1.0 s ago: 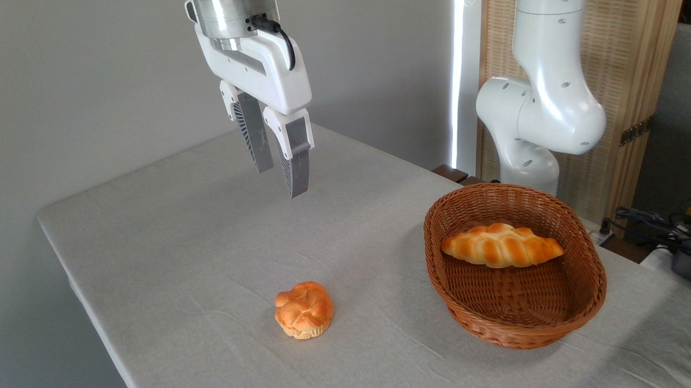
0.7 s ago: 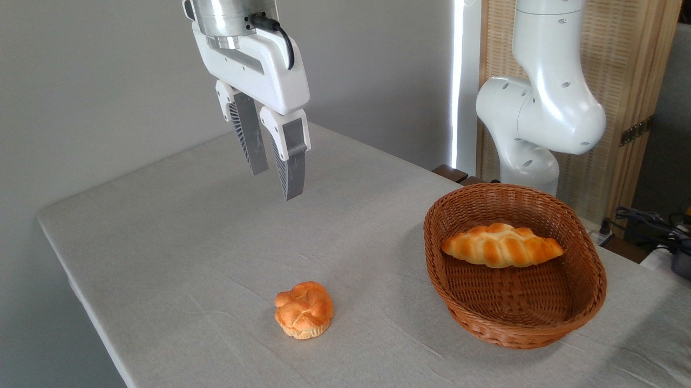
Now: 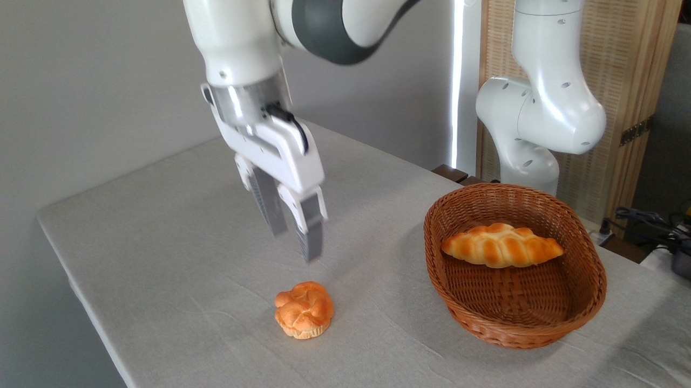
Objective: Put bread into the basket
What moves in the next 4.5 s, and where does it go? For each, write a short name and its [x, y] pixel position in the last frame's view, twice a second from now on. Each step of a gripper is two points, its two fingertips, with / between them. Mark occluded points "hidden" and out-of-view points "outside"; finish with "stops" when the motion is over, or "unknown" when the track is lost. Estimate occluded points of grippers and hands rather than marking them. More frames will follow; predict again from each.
round muffin-shaped bread: [304, 310] [304, 310] [304, 310] [304, 311] [334, 302] [482, 257] [521, 266] [505, 285] stops
robot gripper: [280, 233]/[313, 260] [295, 273]/[327, 302] [294, 292]/[325, 322] [298, 296]/[318, 316] [331, 290]/[343, 302] [481, 245]/[492, 258] [527, 245]/[537, 262] [487, 242]/[496, 269] [308, 185]/[336, 213] [258, 180]/[292, 205]

